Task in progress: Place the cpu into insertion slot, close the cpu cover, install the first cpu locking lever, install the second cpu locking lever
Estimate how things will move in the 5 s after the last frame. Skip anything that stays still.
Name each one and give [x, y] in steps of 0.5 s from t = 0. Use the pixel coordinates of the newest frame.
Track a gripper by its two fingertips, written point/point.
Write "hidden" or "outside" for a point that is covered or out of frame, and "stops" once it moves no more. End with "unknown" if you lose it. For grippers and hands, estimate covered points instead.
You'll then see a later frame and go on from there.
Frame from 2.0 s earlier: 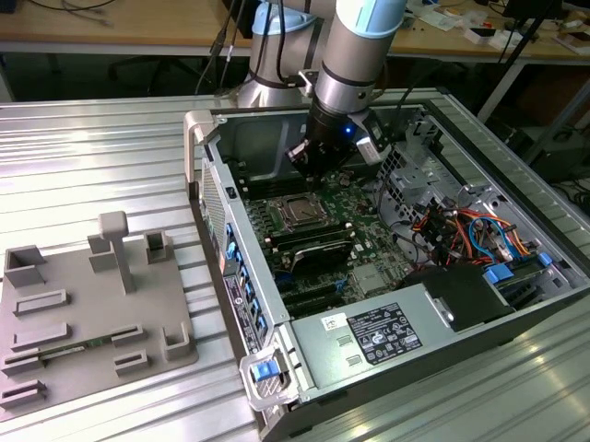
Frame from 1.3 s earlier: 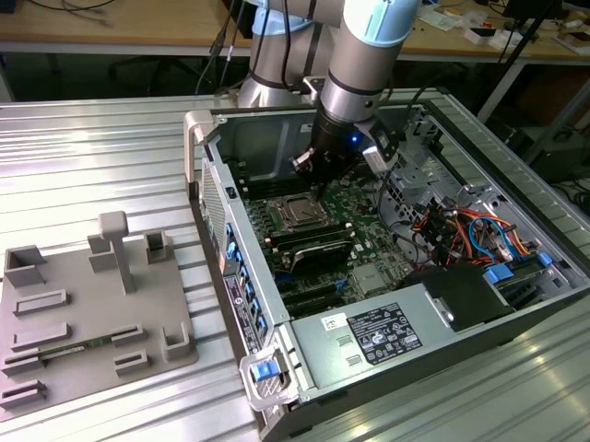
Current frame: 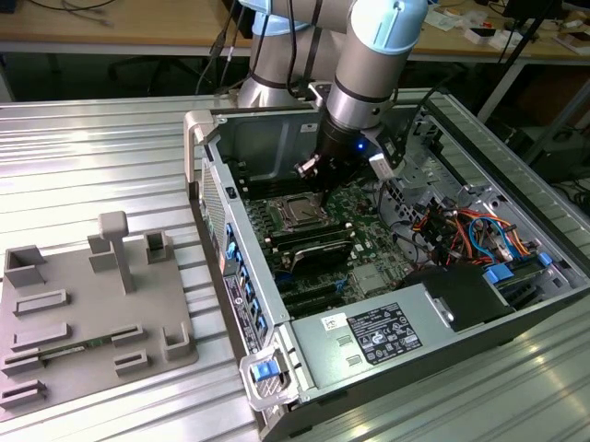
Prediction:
gripper: [323, 197]/[323, 197] [325, 196]/[325, 196] [328, 200]/[327, 200] [332, 207]/[331, 207] [331, 209]/[330, 209] [324, 211]/[323, 212] [313, 215]/[313, 215] [314, 213]/[313, 213] [314, 213]/[314, 213] [311, 215]/[310, 215] [305, 218]/[305, 219]

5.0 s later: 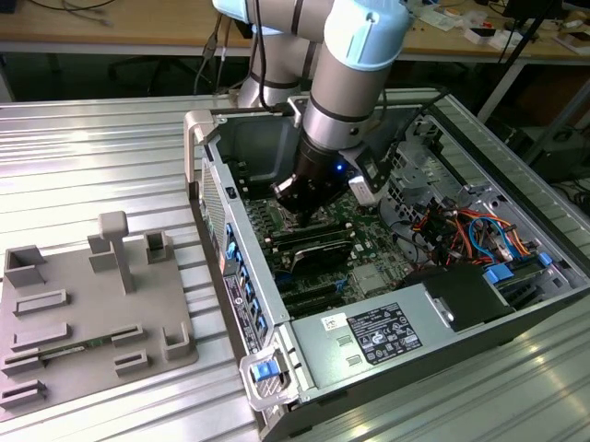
gripper: [305, 218]/[305, 219] [300, 221]/[300, 221] [297, 222]/[297, 222] [295, 222]/[295, 222] [294, 223]/[294, 223] stops

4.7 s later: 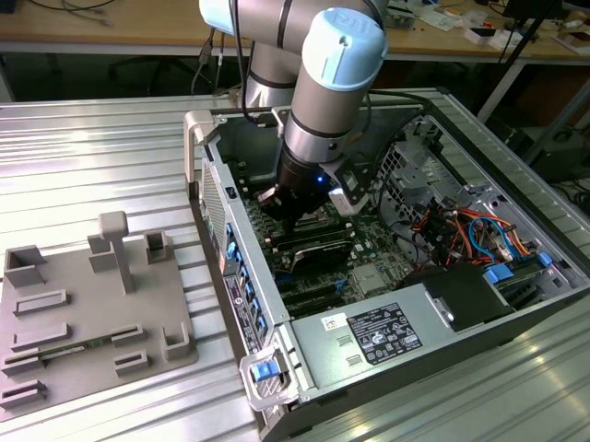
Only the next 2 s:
gripper: [290, 224]/[290, 224] [289, 223]/[289, 223] [289, 223]/[289, 223] [290, 217]/[289, 217] [293, 205]/[292, 205]

